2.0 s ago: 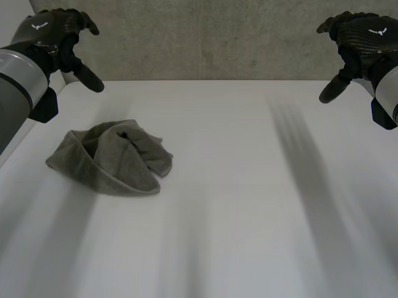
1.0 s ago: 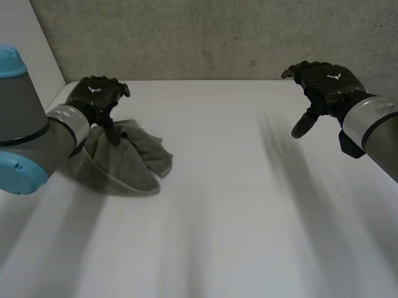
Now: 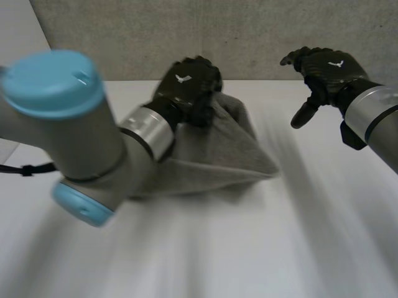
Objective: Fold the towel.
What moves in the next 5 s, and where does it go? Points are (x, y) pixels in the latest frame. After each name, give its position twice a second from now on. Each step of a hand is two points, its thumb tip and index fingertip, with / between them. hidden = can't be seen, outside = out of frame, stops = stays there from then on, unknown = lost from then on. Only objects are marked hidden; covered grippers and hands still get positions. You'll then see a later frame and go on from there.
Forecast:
gray towel: (206, 153) (209, 189) (209, 189) (206, 187) (198, 168) (195, 115) (196, 147) (197, 154) (196, 153) (197, 154) (199, 157)
left hand: (206, 123)/(218, 93) (196, 152)/(206, 93) (153, 184)/(177, 142) (139, 185)/(158, 160) (131, 145)/(141, 130) (111, 79)/(112, 62) (122, 152)/(127, 136) (115, 165)/(119, 151) (109, 163)/(114, 148) (106, 161)/(110, 145) (104, 161)/(109, 145)
right hand: (294, 125)/(281, 63) (309, 123)/(290, 52) (275, 234)/(248, 173) (260, 243)/(238, 199) (256, 177)/(244, 158) (259, 86)/(251, 62) (263, 158)/(251, 138) (278, 178)/(270, 143) (285, 169)/(280, 139) (289, 160)/(284, 140) (285, 172)/(281, 153)

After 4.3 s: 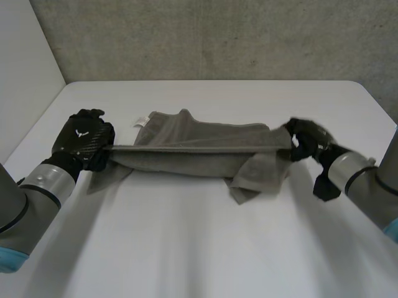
gray towel: (197, 153) (198, 156) (200, 159) (201, 147) (201, 78) (208, 79) (218, 149) (222, 157) (229, 159) (233, 159) (231, 155)
left hand: (106, 161)/(111, 145) (105, 161)/(109, 145) (103, 161)/(108, 145) (99, 144)/(104, 129) (85, 55)/(91, 48) (95, 67)/(103, 58) (115, 170)/(124, 151) (109, 178)/(118, 160) (122, 183)/(131, 165) (127, 175)/(136, 159) (118, 150)/(127, 134)
right hand: (291, 155)/(285, 135) (287, 167)/(283, 148) (283, 179)/(280, 160) (286, 168)/(283, 152) (317, 65)/(312, 57) (326, 69)/(317, 61) (315, 174)/(302, 157) (325, 178)/(313, 161) (339, 171)/(327, 153) (344, 164)/(333, 146) (338, 154)/(325, 139)

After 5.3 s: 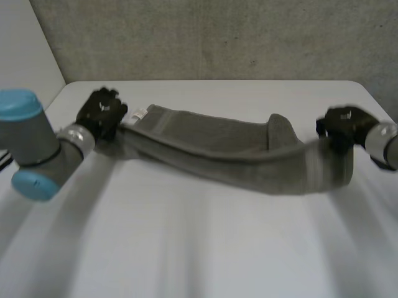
gray towel: (230, 152) (224, 149) (218, 147) (214, 149) (214, 158) (213, 167) (213, 170) (213, 170) (259, 176) (237, 178) (221, 179)
left hand: (113, 135)/(121, 120) (95, 132)/(103, 116) (77, 129)/(85, 112) (71, 129)/(80, 110) (85, 137)/(96, 111) (98, 144)/(112, 113) (106, 158)/(118, 122) (111, 178)/(119, 137) (106, 177)/(114, 135) (104, 177)/(112, 136) (133, 175)/(146, 132)
right hand: (334, 148)/(321, 134) (351, 138)/(338, 123) (368, 128)/(356, 112) (371, 126)/(357, 106) (352, 137)/(335, 108) (333, 147)/(314, 109) (329, 171)/(310, 135) (335, 202)/(318, 178) outside (167, 193)/(150, 173) (233, 191)/(207, 155)

